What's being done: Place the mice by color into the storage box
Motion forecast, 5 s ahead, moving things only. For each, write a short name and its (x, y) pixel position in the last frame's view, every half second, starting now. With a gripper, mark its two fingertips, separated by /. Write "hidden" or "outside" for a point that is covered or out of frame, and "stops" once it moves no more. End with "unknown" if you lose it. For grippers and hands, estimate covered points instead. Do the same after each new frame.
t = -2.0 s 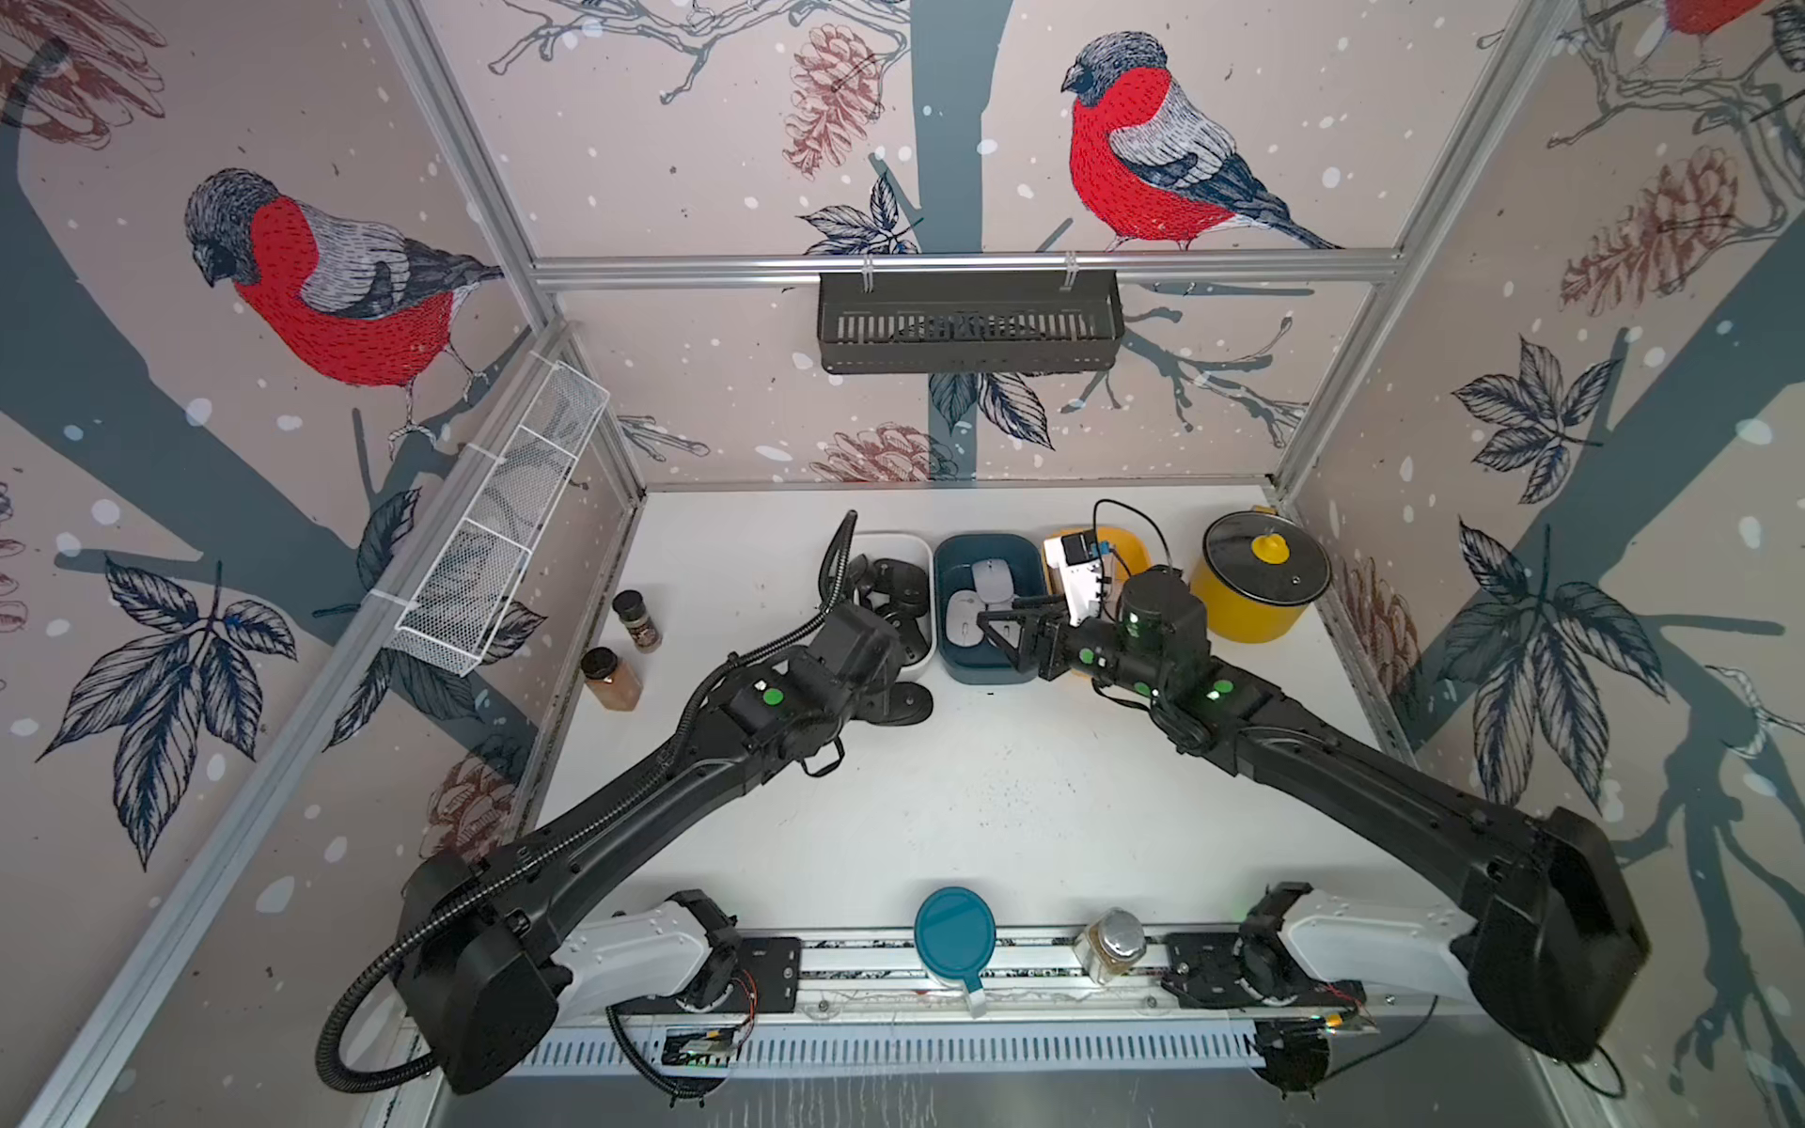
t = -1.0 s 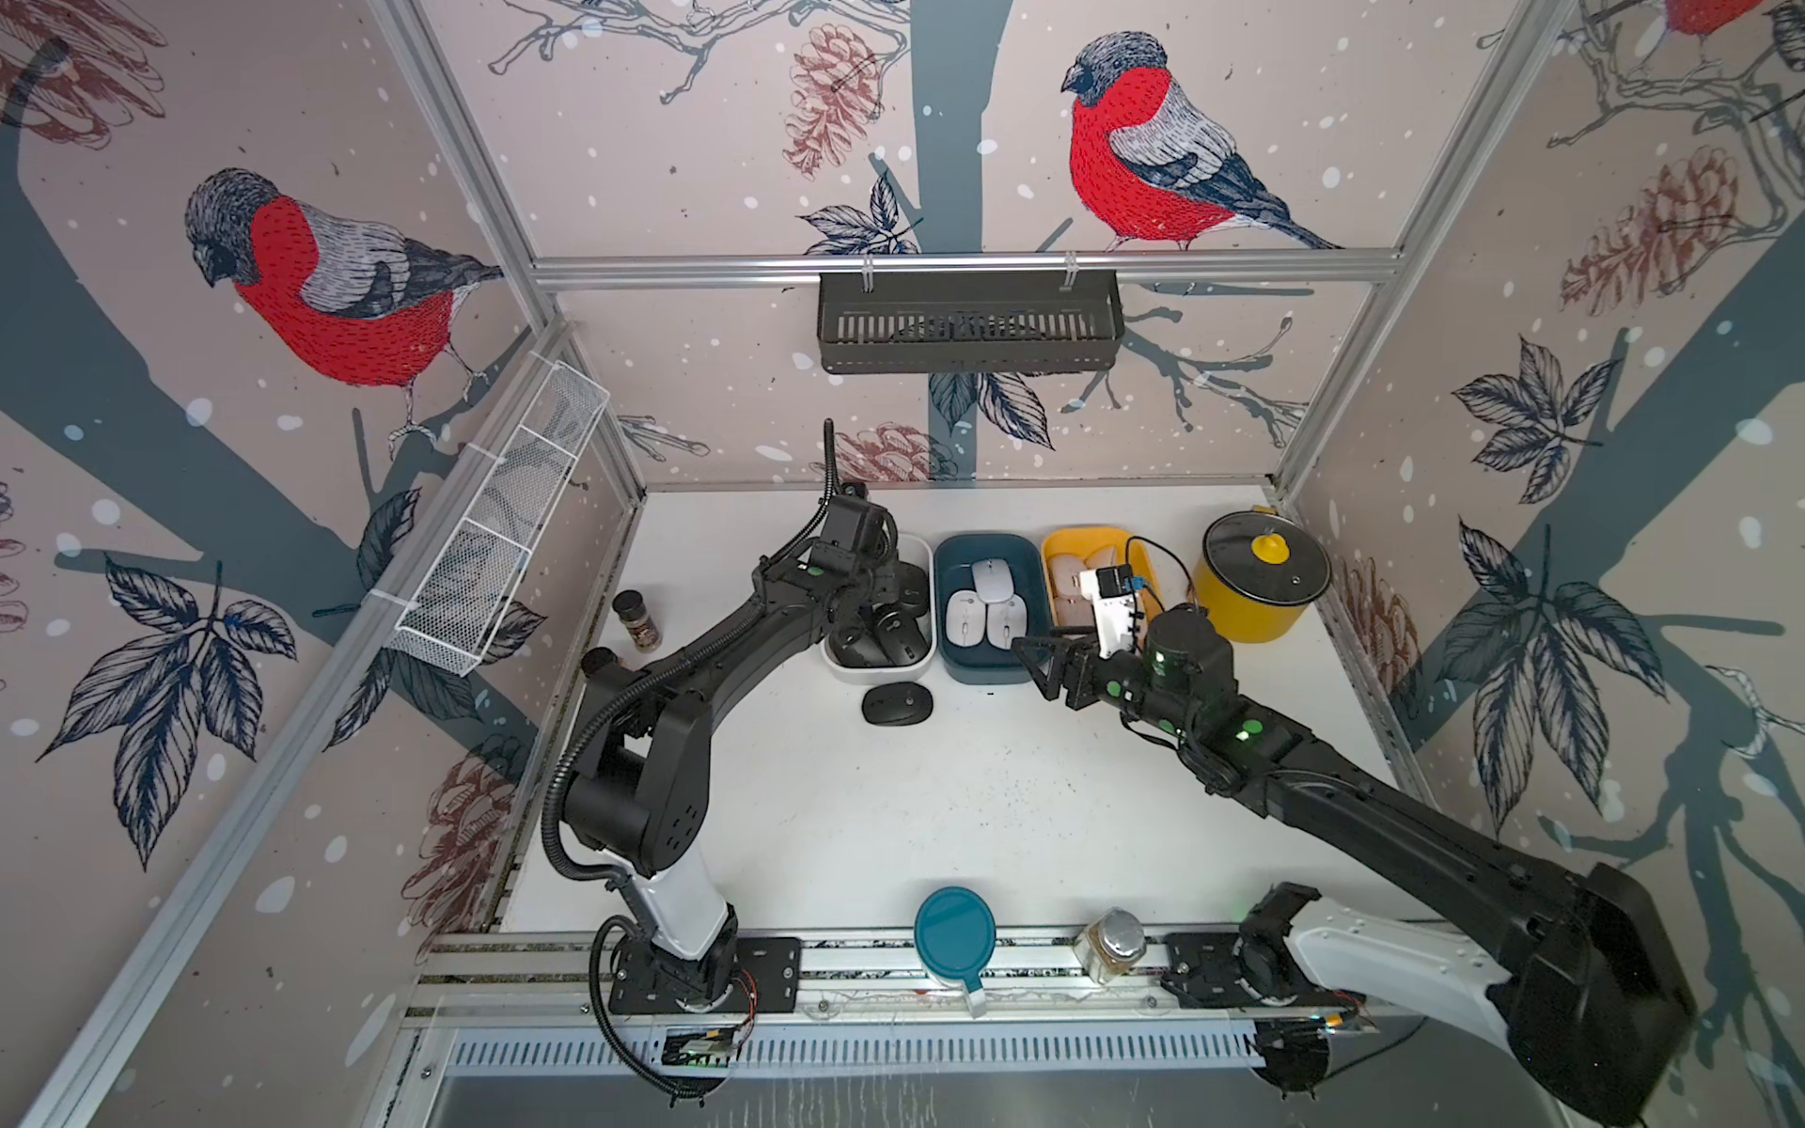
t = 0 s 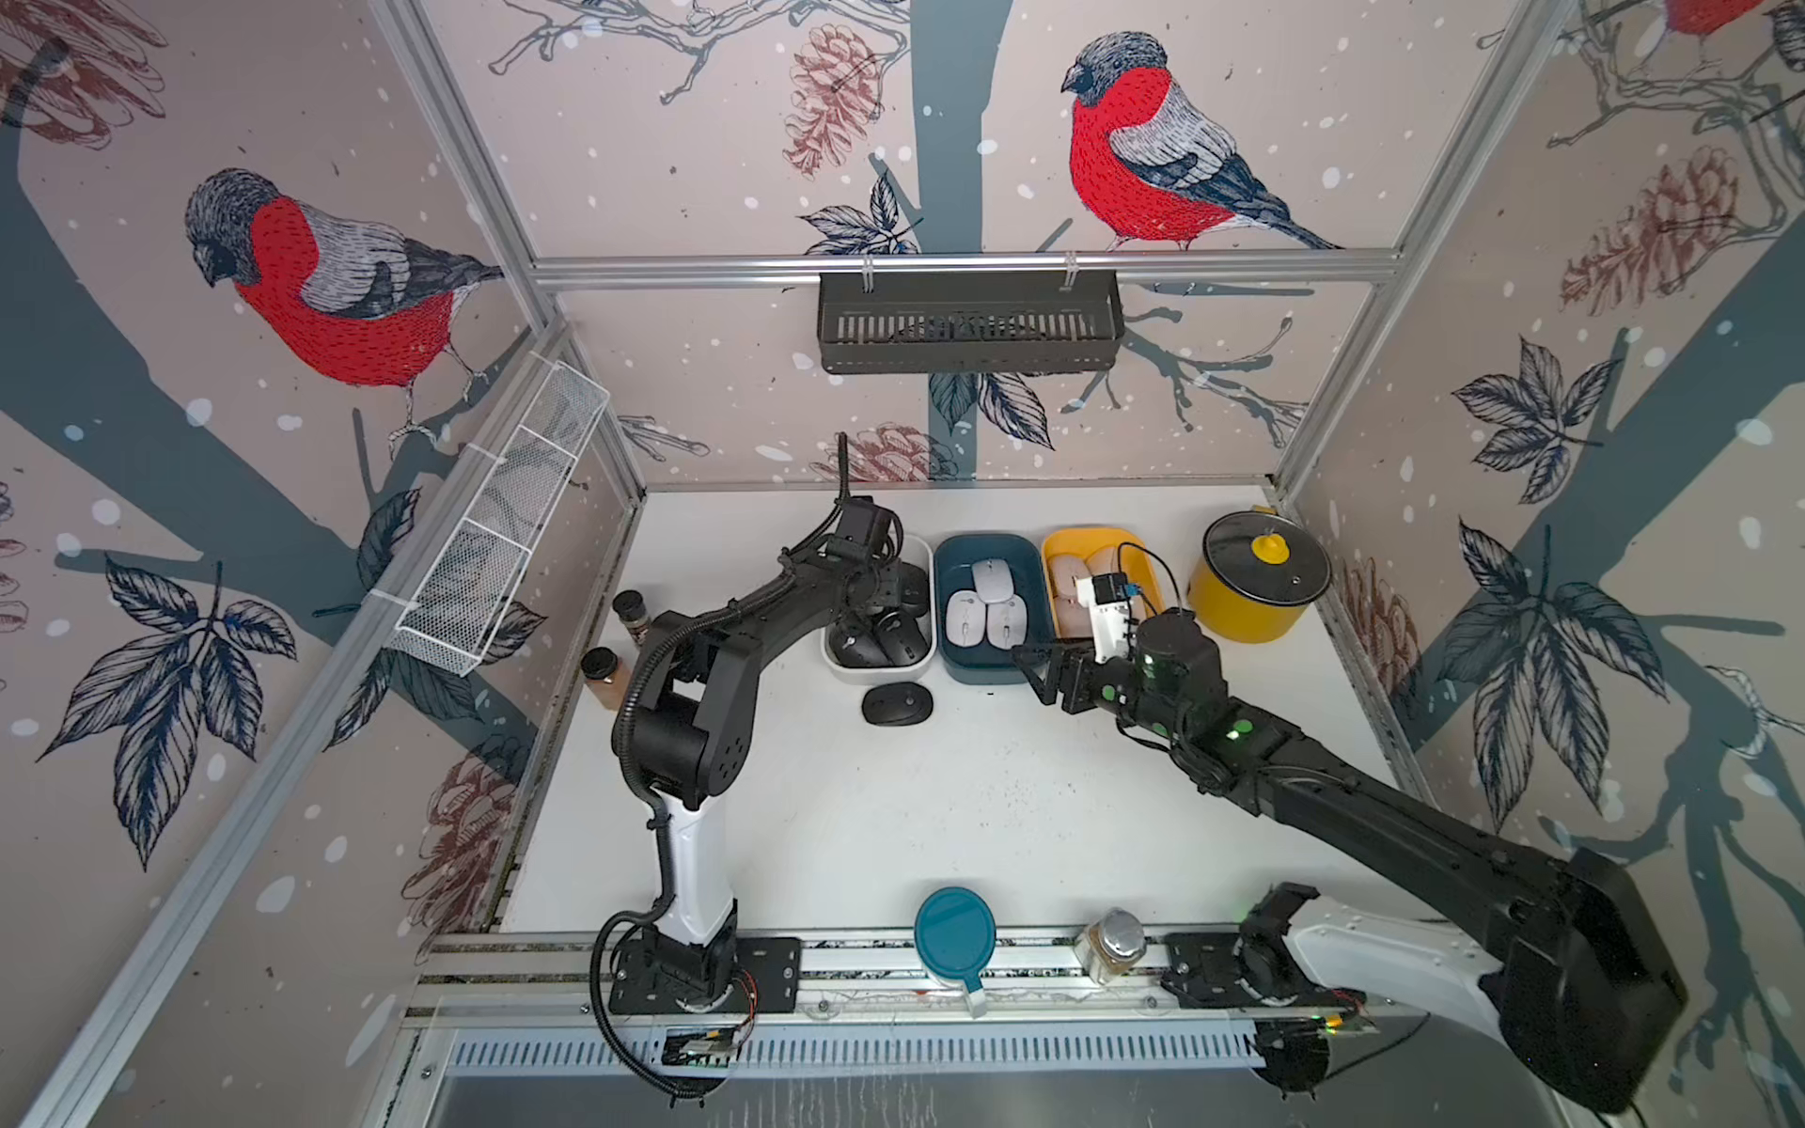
black mouse: (897, 702) (897, 702) (897, 702) (897, 702) (897, 702) (897, 702) (897, 702) (894, 705) (879, 715) (869, 725) (860, 733)
robot's left gripper: (854, 579)/(891, 580) (843, 558)/(892, 557) (840, 580)/(893, 580) (858, 672)/(909, 684) (876, 703)/(925, 718) (873, 673)/(925, 683) (789, 681)/(848, 678) (781, 686)/(840, 682) stops
robot's right gripper: (1013, 651)/(1049, 645) (1012, 650)/(1048, 644) (1015, 645)/(1054, 636) (1012, 649)/(1051, 639) (1007, 650)/(1044, 640) (972, 678)/(1008, 659) (903, 729)/(933, 695) (894, 726)/(924, 689) (881, 738)/(909, 698) (858, 772)/(883, 728) (852, 767)/(878, 723)

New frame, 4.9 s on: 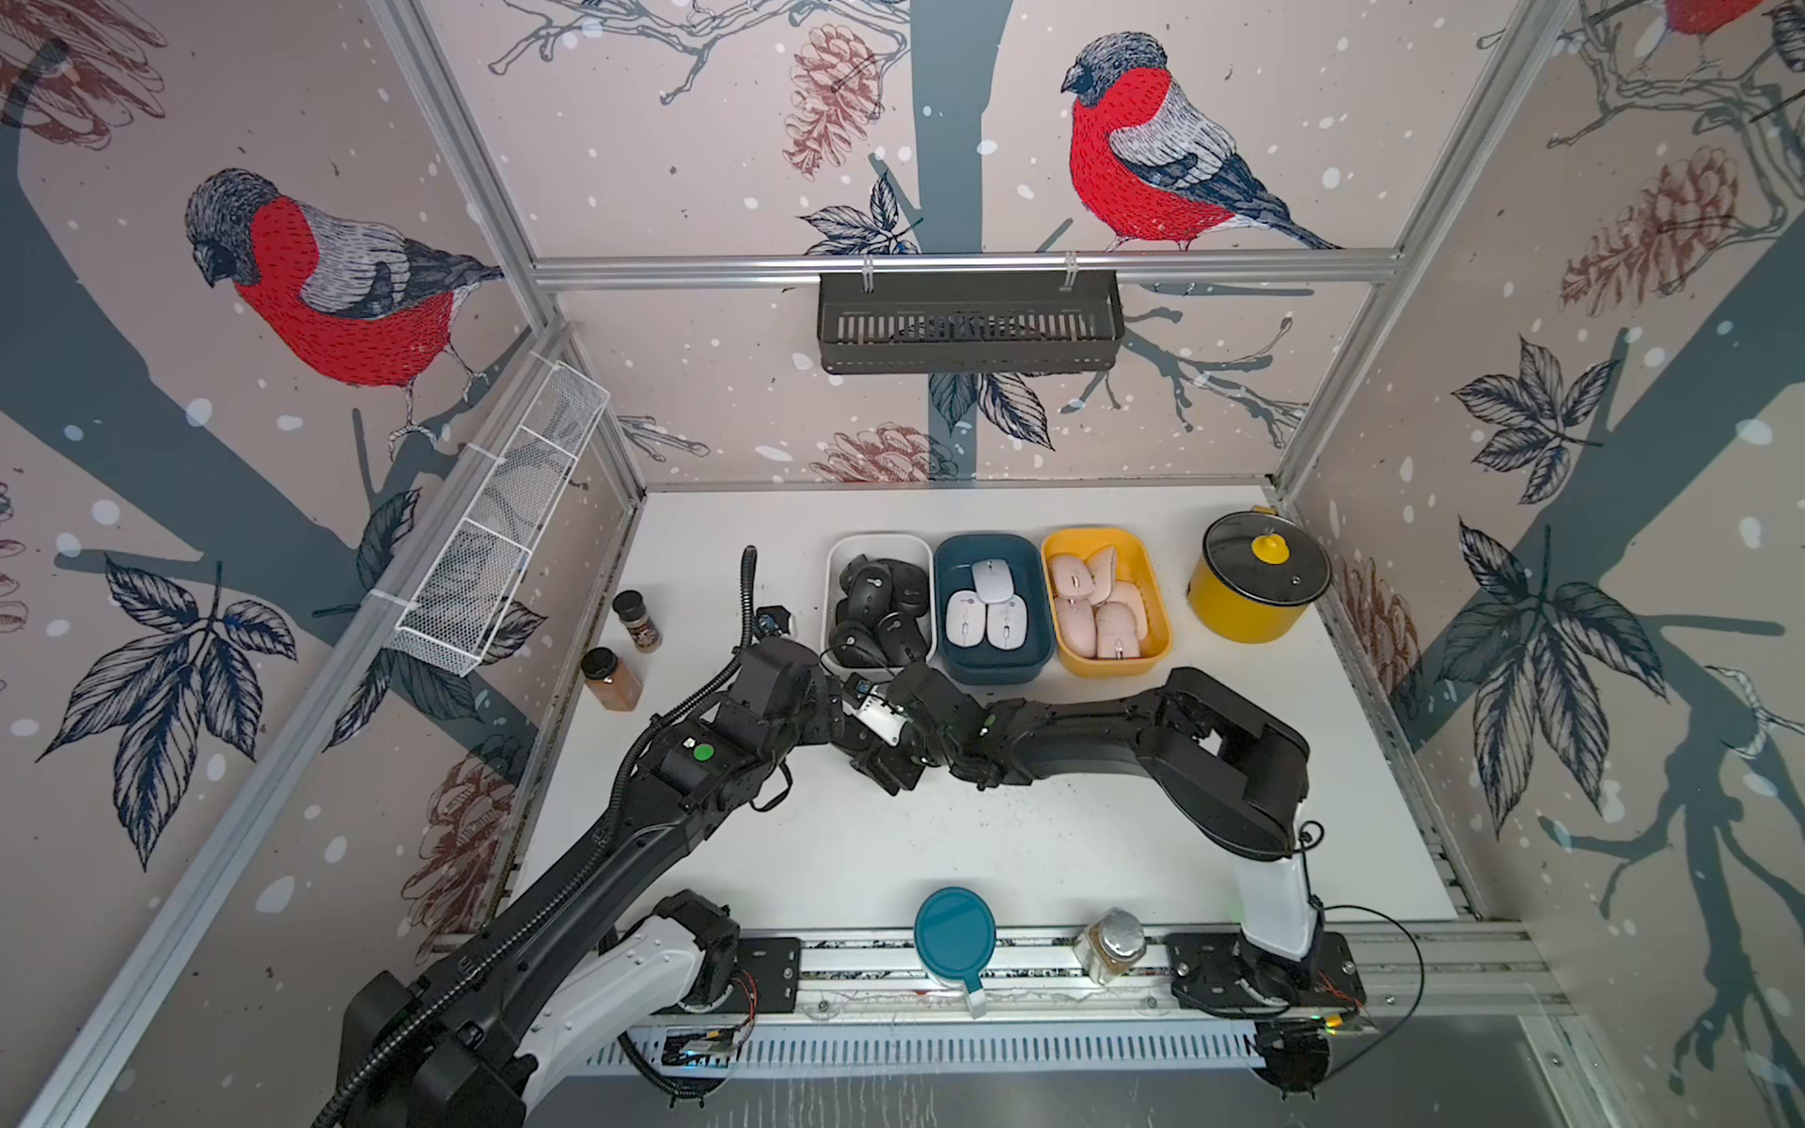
black mouse: (860, 733) (858, 733) (857, 733) (869, 736) (888, 733) (890, 679) (892, 624) (894, 570) stops
robot's left gripper: (777, 691)/(836, 688) (777, 691)/(837, 688) (775, 689)/(835, 685) (760, 676)/(822, 671) (750, 666)/(813, 661) (753, 652)/(816, 648) (776, 617)/(839, 621) (772, 615)/(835, 619) stops
robot's right gripper: (852, 766)/(878, 722) (846, 763)/(871, 720) (848, 757)/(868, 724) (868, 757)/(890, 725) (885, 756)/(909, 725) (903, 710)/(930, 682) (903, 628)/(933, 607) (883, 585)/(914, 570) (896, 575)/(928, 565) (891, 575)/(922, 567) (881, 578)/(918, 568)

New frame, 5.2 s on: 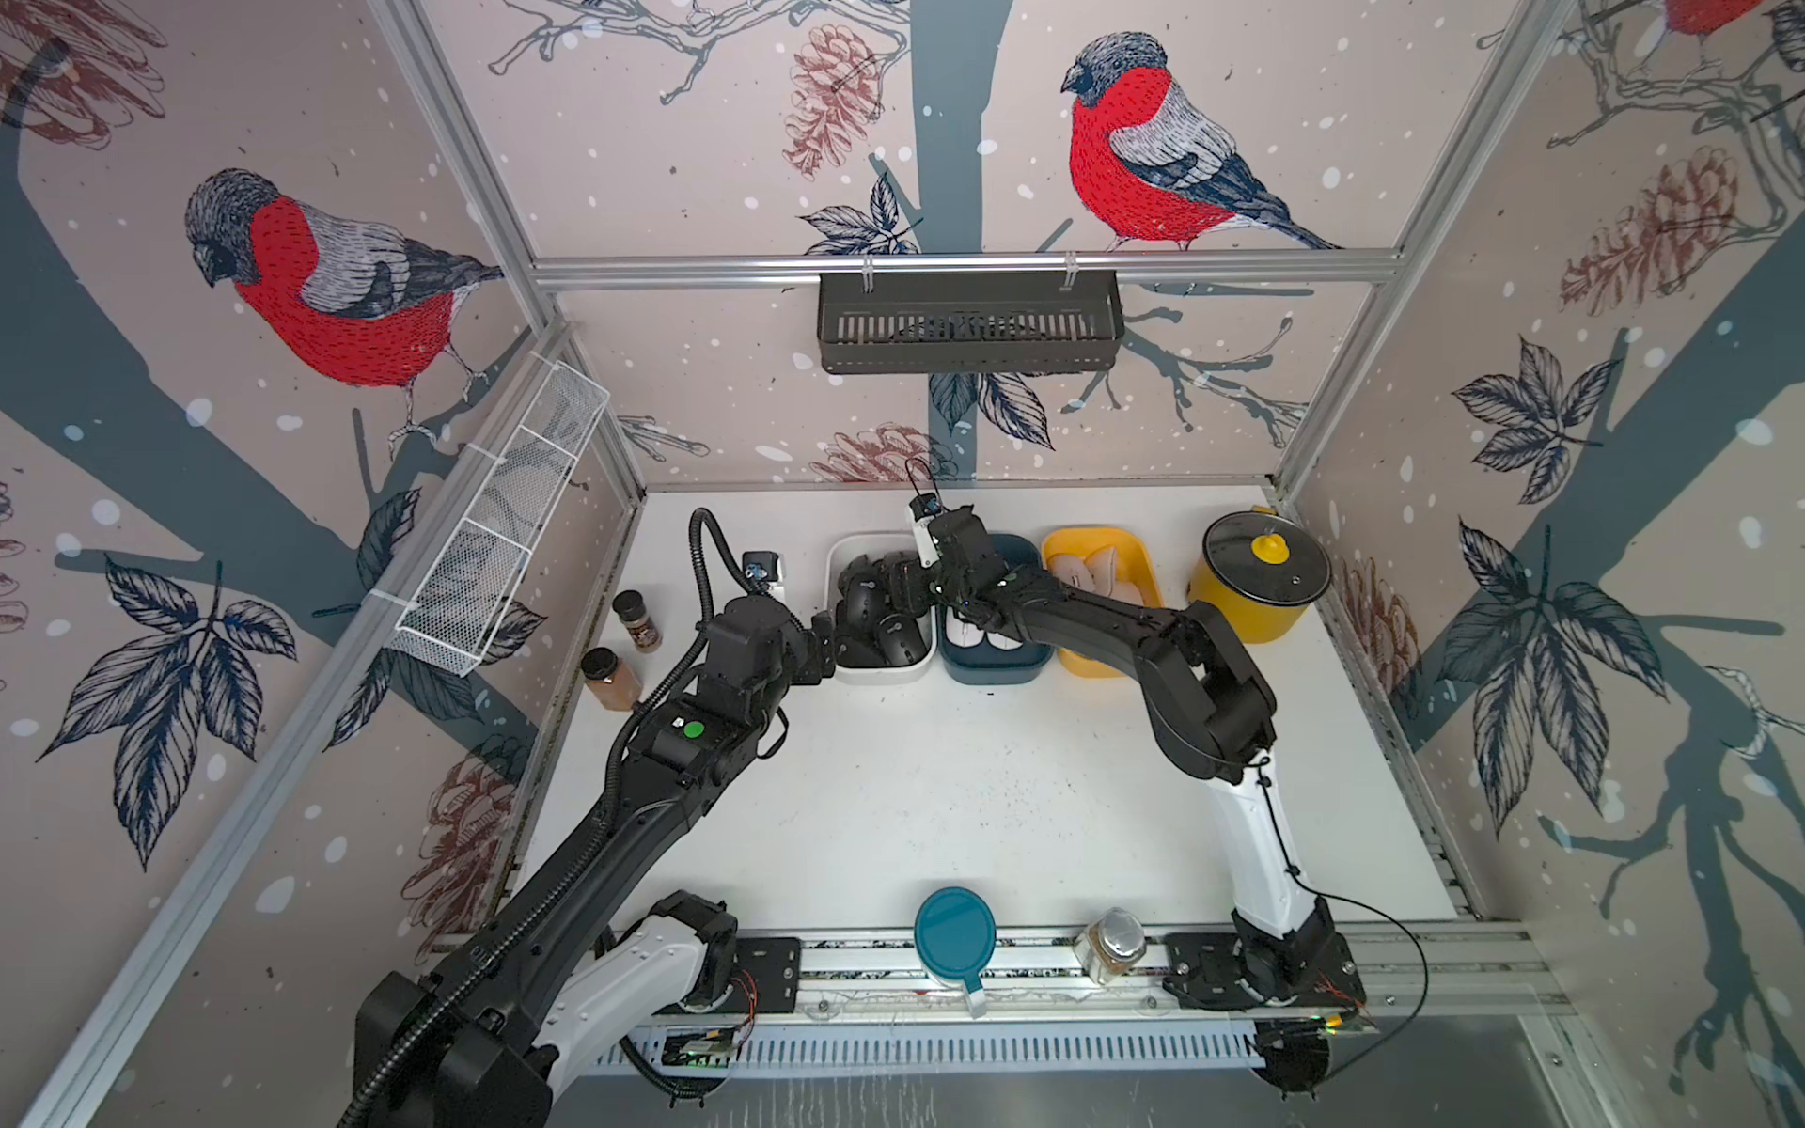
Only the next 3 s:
robot's left gripper: (762, 616)/(824, 615) (757, 610)/(819, 608) (718, 613)/(781, 596) (717, 633)/(780, 623) (681, 649)/(744, 634) (694, 639)/(758, 629) (695, 637)/(764, 628)
robot's right gripper: (880, 576)/(919, 564) (924, 575)/(968, 558) (1143, 594)/(1201, 597) (1210, 635)/(1273, 653) (1206, 635)/(1269, 648) (1192, 623)/(1259, 631) (1185, 625)/(1256, 633)

